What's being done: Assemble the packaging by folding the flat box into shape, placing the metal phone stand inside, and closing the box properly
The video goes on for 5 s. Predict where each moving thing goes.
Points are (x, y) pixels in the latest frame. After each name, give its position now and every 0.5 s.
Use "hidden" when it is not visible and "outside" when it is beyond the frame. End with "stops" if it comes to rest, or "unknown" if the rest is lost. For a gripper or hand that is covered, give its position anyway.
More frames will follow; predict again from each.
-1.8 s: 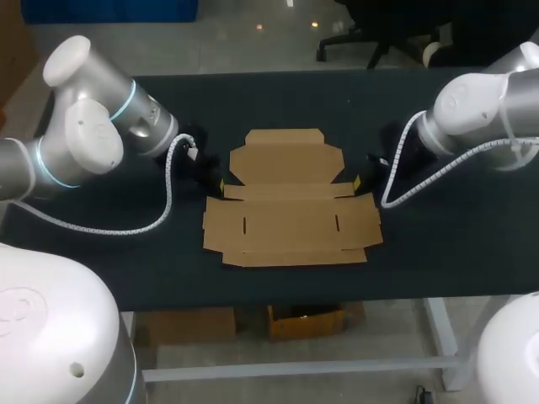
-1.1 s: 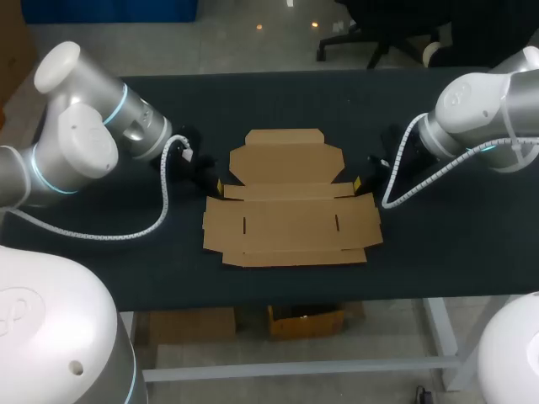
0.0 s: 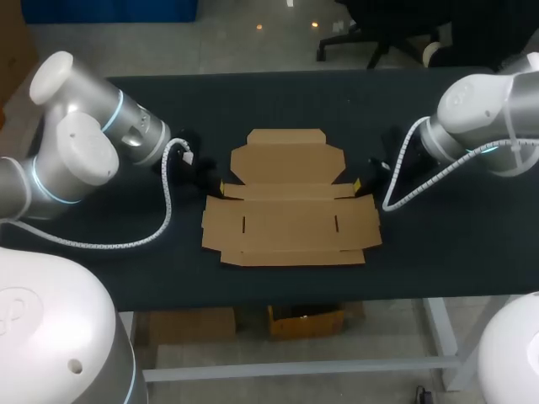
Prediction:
robot's left gripper: (219, 190) (219, 191) (219, 190) (219, 190) (221, 189) (223, 187) (226, 187) (230, 186) (233, 184) (238, 182) (241, 183)
robot's right gripper: (360, 191) (360, 191) (358, 190) (356, 189) (355, 189) (355, 189) (354, 190) (354, 190) (352, 189) (350, 188) (347, 186)

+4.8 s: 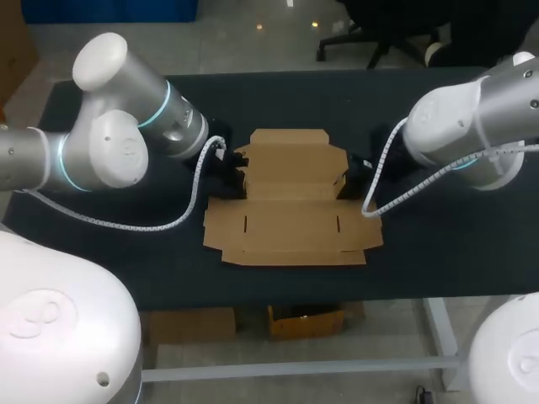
robot's left gripper: (240, 183) (243, 182) (247, 183) (250, 184) (255, 188) (256, 188) (255, 187) (246, 180) (234, 179) (222, 179) (217, 192)
robot's right gripper: (348, 187) (341, 184) (337, 184) (334, 184) (331, 186) (331, 190) (334, 186) (346, 182) (360, 183) (375, 180) (385, 190)

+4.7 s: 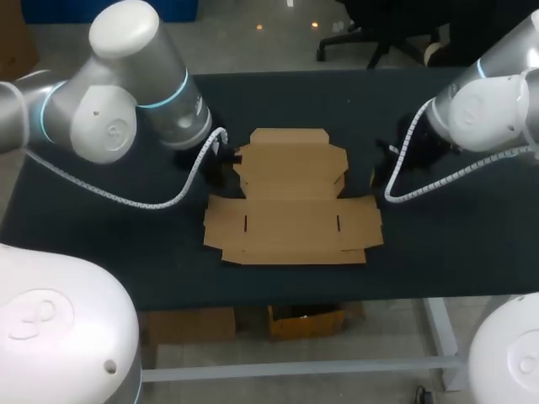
robot's left gripper: (220, 182) (214, 199) (209, 220) (203, 236) (202, 241) (199, 243) (199, 243) (197, 249) (200, 257) (209, 256) (211, 256)
robot's right gripper: (379, 183) (389, 197) (398, 216) (403, 231) (408, 238) (411, 242) (412, 242) (409, 247) (403, 251) (398, 255) (390, 256)

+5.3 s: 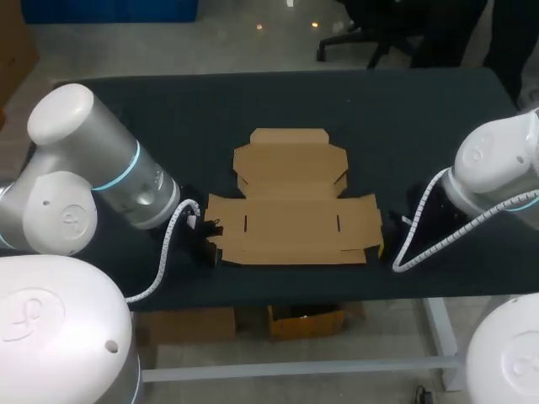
robot's right gripper: (387, 254) (383, 255) (380, 257) (377, 258) (377, 259) (374, 262) stops

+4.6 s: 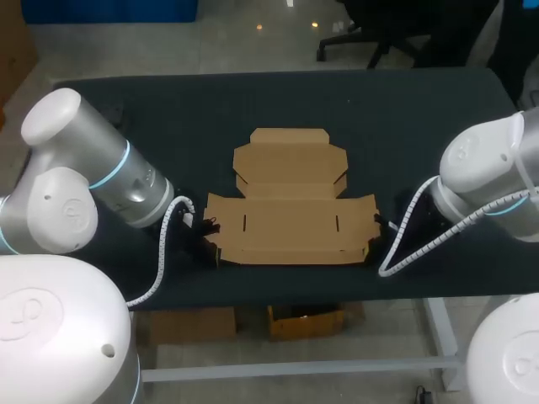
robot's right gripper: (371, 258) (371, 259) (370, 259) (369, 259) (368, 257) (367, 254) (364, 254) (361, 255) (356, 252) (352, 251) (350, 251)

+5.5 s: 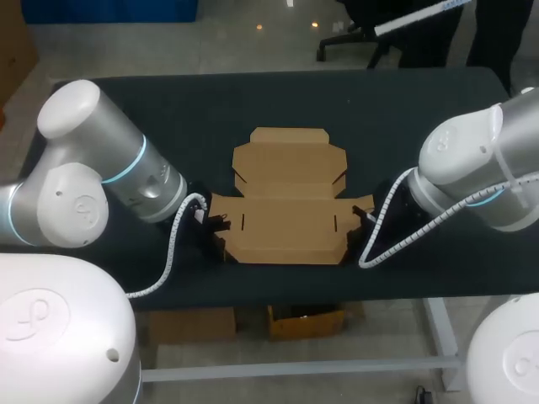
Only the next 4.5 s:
robot's left gripper: (219, 253) (218, 253) (220, 250) (226, 251) (228, 247) (233, 245) (235, 246) (237, 248) stops

